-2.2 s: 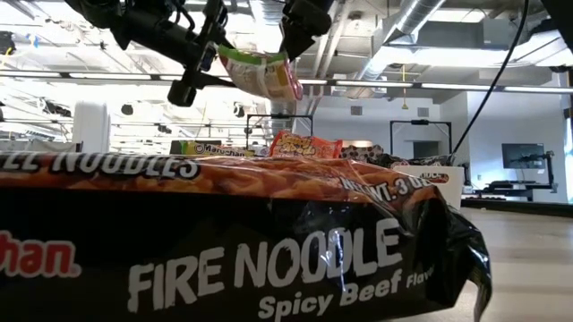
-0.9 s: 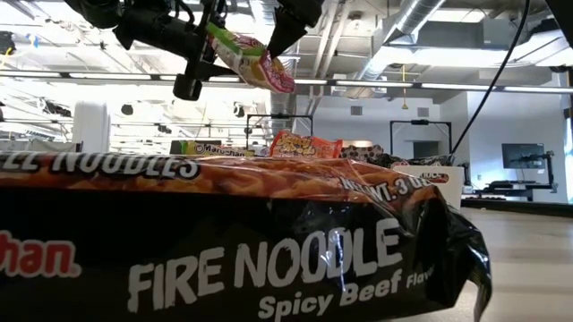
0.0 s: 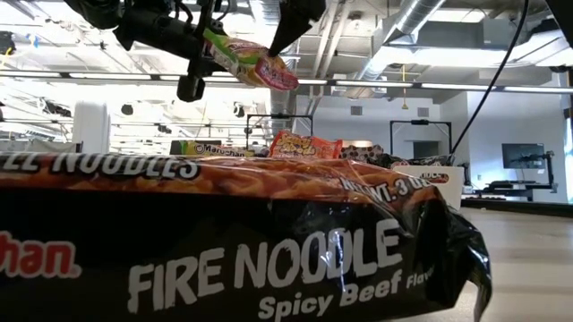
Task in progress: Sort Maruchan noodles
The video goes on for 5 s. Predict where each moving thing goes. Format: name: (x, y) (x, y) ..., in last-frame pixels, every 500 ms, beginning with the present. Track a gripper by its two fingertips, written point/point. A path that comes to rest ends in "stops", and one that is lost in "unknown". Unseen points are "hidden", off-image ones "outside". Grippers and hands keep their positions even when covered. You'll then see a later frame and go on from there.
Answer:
green and pink Maruchan ramen packet: (252, 63) (248, 73) (229, 85) (214, 101) (213, 130) (213, 151) (215, 154) (218, 153) stops
robot's left gripper: (246, 65)/(249, 53) (243, 72)/(245, 61) (214, 73)/(217, 70) (215, 92)/(216, 90) (218, 122)/(218, 120) (216, 147)/(216, 146) (220, 150)/(219, 148) (228, 132)/(229, 128) (223, 145)/(226, 142) (224, 147)/(227, 143) (225, 132)/(227, 128)
robot's right gripper: (270, 58)/(270, 57) (289, 25)/(290, 26) (298, 31)/(301, 34) (297, 32)/(302, 35) (297, 31)/(303, 35) (299, 33)/(304, 37) stops

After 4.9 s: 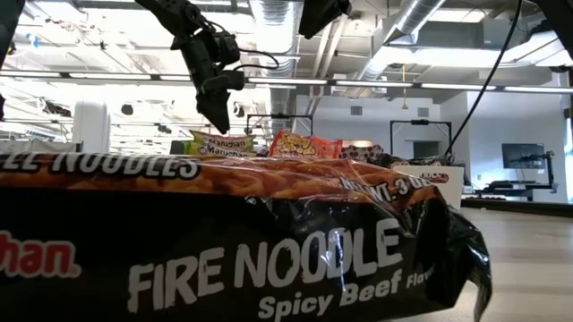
black Fire Noodle spicy beef packet: (228, 240) (228, 240) (228, 240) (228, 240) (228, 240) (228, 240) (228, 240) (228, 240) (221, 239) (208, 238) (199, 225)
robot's left gripper: (225, 132)/(227, 129) (231, 119)/(235, 107) (229, 70)/(233, 51) (214, 18)/outside outside outside outside outside outside outside outside
robot's right gripper: (300, 35)/(307, 39) (320, 44)/(324, 47) (343, 32)/(347, 36) (373, 37)/(376, 48) (372, 3)/(374, 26) outside/(338, 18) outside outside/(180, 47) (173, 90)/(182, 146) (246, 239)/(243, 241) (272, 251)/(275, 251)

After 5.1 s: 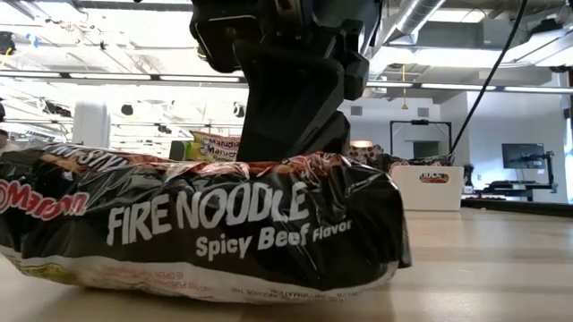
black Fire Noodle spicy beef packet: (197, 222) (338, 224) (391, 218) (444, 212) (449, 183) (440, 157) (455, 152) (439, 120) (417, 101) (416, 110) (413, 124)
robot's left gripper: outside outside outside outside outside outside (172, 16)/outside (184, 4)/outside (192, 9)/outside (195, 17)/outside (198, 30)/(201, 7)
robot's right gripper: (276, 252)/(277, 253) (329, 229)/(330, 229) (424, 209)/(424, 209) (451, 192)/(450, 191) (435, 140)/(434, 139) (419, 121)/(419, 121) (442, 119)/(442, 119) (441, 88)/(440, 88) (411, 75)/(411, 75) (413, 93)/(413, 93) (408, 102)/(408, 102)

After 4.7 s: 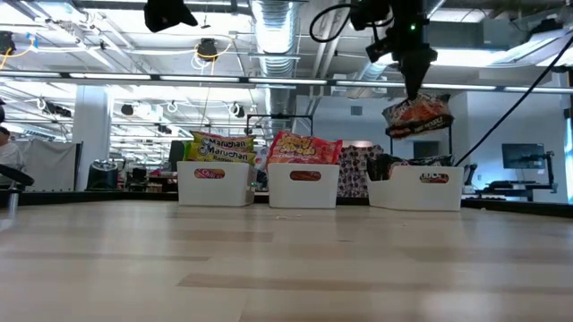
black Fire Noodle spicy beef packet: (418, 115) (410, 130) (414, 145) (416, 151) (417, 155) (418, 159) (420, 165) (418, 169) stops
robot's left gripper: (196, 22)/outside (199, 34)/(203, 12) (200, 36)/(205, 15) stops
robot's right gripper: (414, 98)/(414, 98) (408, 112)/(408, 112) (413, 131)/(413, 130) (415, 134)/(413, 132) (421, 124)/(419, 121) (425, 142)/(426, 142) (428, 161)/(429, 161) (424, 165)/(425, 166) (410, 136)/(413, 136) (427, 151)/(430, 150) (431, 134)/(435, 134)

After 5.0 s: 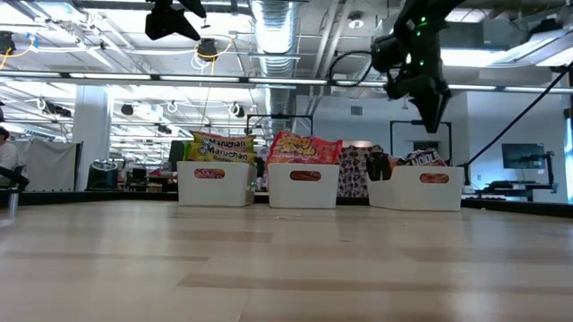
robot's left gripper: (199, 38)/(204, 18) (206, 21)/outside (179, 9)/outside (146, 30)/(133, 4) (151, 70)/(139, 49) (155, 97)/(145, 77) (154, 97)/(143, 77) (155, 96)/(143, 80) stops
robot's right gripper: (431, 134)/(435, 134) (419, 94)/(424, 96) (392, 32)/(396, 39) outside outside outside outside (467, 26)/(462, 35) (460, 68)/(456, 76) (458, 94)/(454, 103) (460, 102)/(455, 111)

